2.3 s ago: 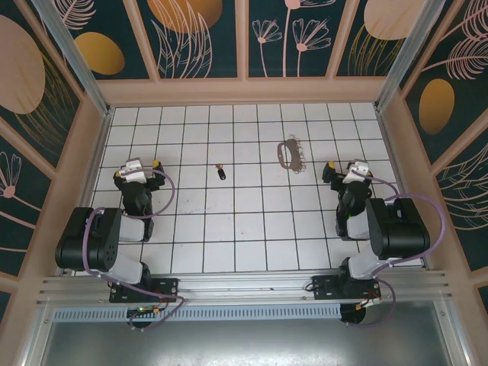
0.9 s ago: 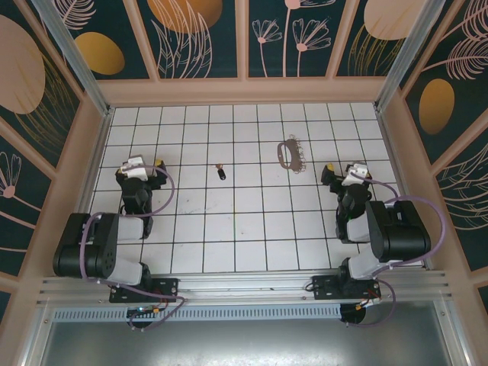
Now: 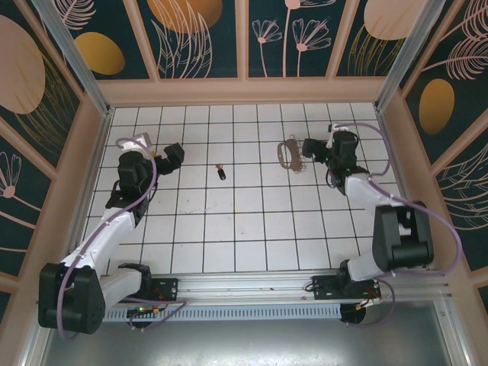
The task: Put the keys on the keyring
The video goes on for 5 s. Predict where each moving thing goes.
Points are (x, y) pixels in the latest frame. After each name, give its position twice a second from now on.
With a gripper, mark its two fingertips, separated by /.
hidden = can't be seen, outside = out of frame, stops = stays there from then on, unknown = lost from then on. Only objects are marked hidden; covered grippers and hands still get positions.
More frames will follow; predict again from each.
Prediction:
metal keyring holder: (291, 155) (291, 155) (290, 155) (284, 163) (278, 170) (273, 174) (273, 175) (273, 175) (273, 175) (257, 196) (253, 204)
robot's left gripper: (155, 153)/(177, 145) (184, 167)/(205, 162) (188, 167)/(208, 163) (188, 165)/(206, 162) (185, 170)/(204, 167) (187, 179)/(206, 176) (188, 182)/(206, 179) (188, 182)/(206, 179) (188, 182)/(206, 180) (190, 180)/(205, 179) (196, 172)/(203, 176)
robot's right gripper: (310, 142)/(335, 146) (298, 147)/(315, 149) (296, 155)/(302, 155) (294, 162)/(298, 162) (280, 175)/(288, 174) (265, 188)/(273, 185) (269, 189)/(274, 187) (271, 190)/(275, 188) (275, 188)/(275, 187) (263, 183)/(263, 183) (255, 195)/(255, 195)

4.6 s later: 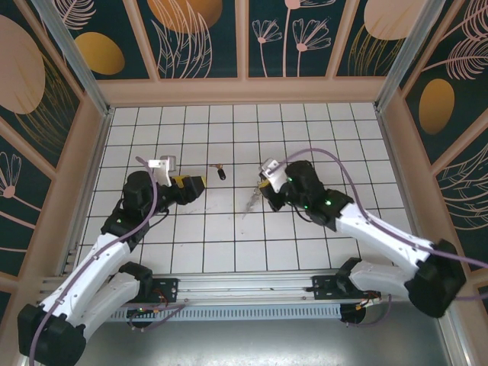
metal keyring holder: (252, 201) (253, 205) (258, 216) (253, 211) (243, 222) (247, 215) (251, 209) (254, 206) (253, 206) (249, 207) (247, 205)
robot's left gripper: (191, 178)/(204, 178) (197, 172)/(204, 178) (213, 167)/(221, 178) (227, 176)/(231, 197) (238, 180)/(240, 198) (247, 190)/(248, 205) (250, 189)/(251, 198) (251, 190)/(252, 198) (252, 189)/(252, 196) (252, 191)/(252, 192) (246, 188)/(246, 189)
robot's right gripper: (262, 185)/(262, 185) (254, 197)/(254, 197) (254, 208)/(254, 208) (255, 201)/(255, 201) (255, 199)/(255, 199) (258, 193)/(258, 193) (257, 195)/(257, 195) (256, 194)/(256, 194) (255, 192)/(255, 192) (256, 192)/(256, 191) (254, 190)/(255, 184)

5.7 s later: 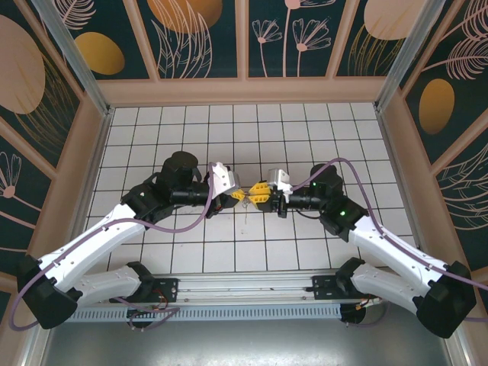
metal keyring holder: (245, 203) (245, 207) (245, 212) (245, 216) (245, 220) (242, 221) (242, 220) (243, 220) (242, 219) (244, 202) (225, 196)
robot's left gripper: (244, 195)/(244, 196) (244, 196)/(244, 196) (243, 195)/(244, 203) (245, 196)/(245, 203) (246, 199)/(246, 206) (246, 203)/(246, 205) (246, 200)/(246, 206) (245, 201)/(245, 207) (245, 204)/(245, 205) (240, 189)/(240, 190) (219, 178)/(219, 178)
robot's right gripper: (249, 198)/(250, 193) (248, 197)/(248, 197) (248, 198)/(248, 198) (251, 204)/(251, 204) (249, 207)/(249, 206) (246, 207)/(246, 207) (246, 207)/(246, 206) (247, 207)/(247, 207) (247, 207)/(247, 207) (248, 198)/(252, 181) (255, 160)/(270, 152)

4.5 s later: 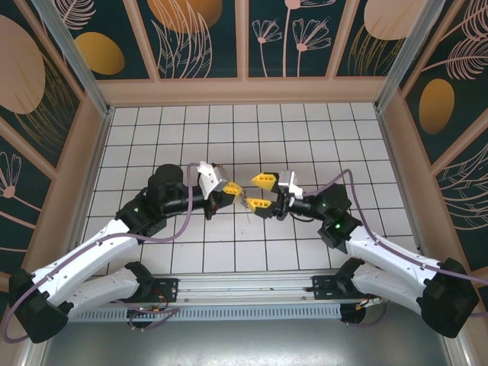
metal keyring holder: (244, 202) (225, 196) (202, 199) (197, 204) (197, 205) (196, 206) (198, 207) (208, 211) (211, 212) stops
key with black tag: (220, 171) (220, 171) (220, 171) (221, 173) (229, 182) (237, 192) (245, 202) (252, 214) stops
robot's left gripper: (240, 190)/(240, 190) (220, 178)/(220, 178) (193, 184)/(194, 184) (189, 193)/(190, 193) (182, 191)/(183, 191) (183, 192)/(184, 192) (193, 194)/(193, 195) (203, 198)/(204, 198) stops
robot's right gripper: (248, 198)/(252, 182) (256, 160)/(271, 152) (232, 159)/(245, 155) (216, 167)/(228, 161) (217, 167)/(222, 165) (223, 169)/(224, 169) (253, 200)/(253, 200) (252, 209)/(256, 207) (256, 210)/(260, 208) stops

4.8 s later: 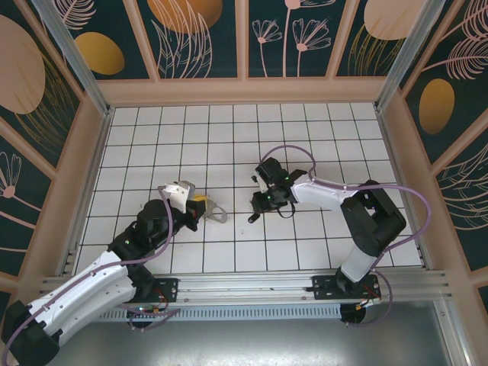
metal keyring holder: (213, 211) (211, 210) (211, 210) (211, 210) (211, 210) (211, 210) (213, 210) (217, 210) (225, 213) (235, 220) (236, 226)
key with black tag: (256, 215) (255, 216) (255, 216) (255, 216) (256, 215) (256, 216) (255, 212) (253, 205) (253, 203) (253, 206) (246, 216)
robot's left gripper: (205, 197)/(206, 198) (205, 197)/(205, 197) (205, 196)/(205, 197) (205, 196)/(205, 197) (205, 196)/(205, 197) (204, 196)/(205, 197) (204, 196)/(204, 196) (206, 194)/(207, 195) (221, 199)/(221, 200) (232, 208)/(232, 208) (234, 211)/(234, 212)
robot's right gripper: (257, 208)/(262, 206) (256, 211)/(261, 210) (257, 212)/(263, 210) (256, 210)/(261, 209) (256, 209)/(259, 209) (257, 209)/(259, 209) (257, 209)/(257, 209) (250, 196)/(250, 196) (254, 192)/(254, 192) (254, 198)/(254, 198) (247, 209)/(247, 209)

